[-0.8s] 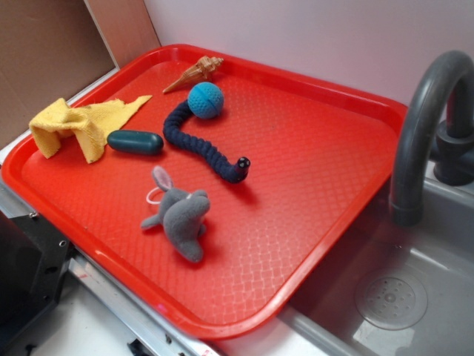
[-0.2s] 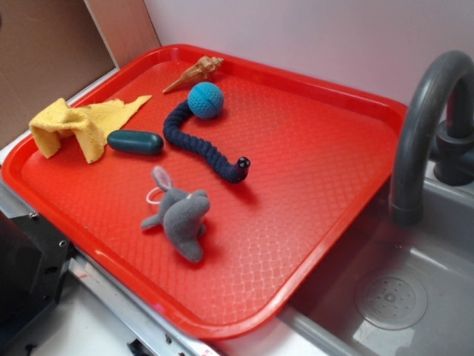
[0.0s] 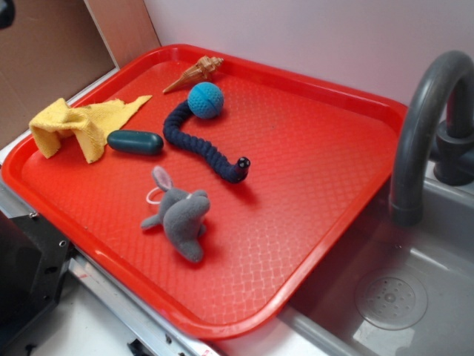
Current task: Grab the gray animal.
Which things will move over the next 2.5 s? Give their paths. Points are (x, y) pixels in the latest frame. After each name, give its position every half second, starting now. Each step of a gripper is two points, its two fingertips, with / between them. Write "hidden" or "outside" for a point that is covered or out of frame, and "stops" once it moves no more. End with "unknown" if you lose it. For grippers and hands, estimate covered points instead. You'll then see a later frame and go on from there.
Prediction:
robot's right gripper: outside/(8, 21) (30, 89)/(102, 46) (122, 154)/(190, 110) (157, 212)/(221, 176) (164, 247)/(226, 215) (171, 247)/(221, 223)

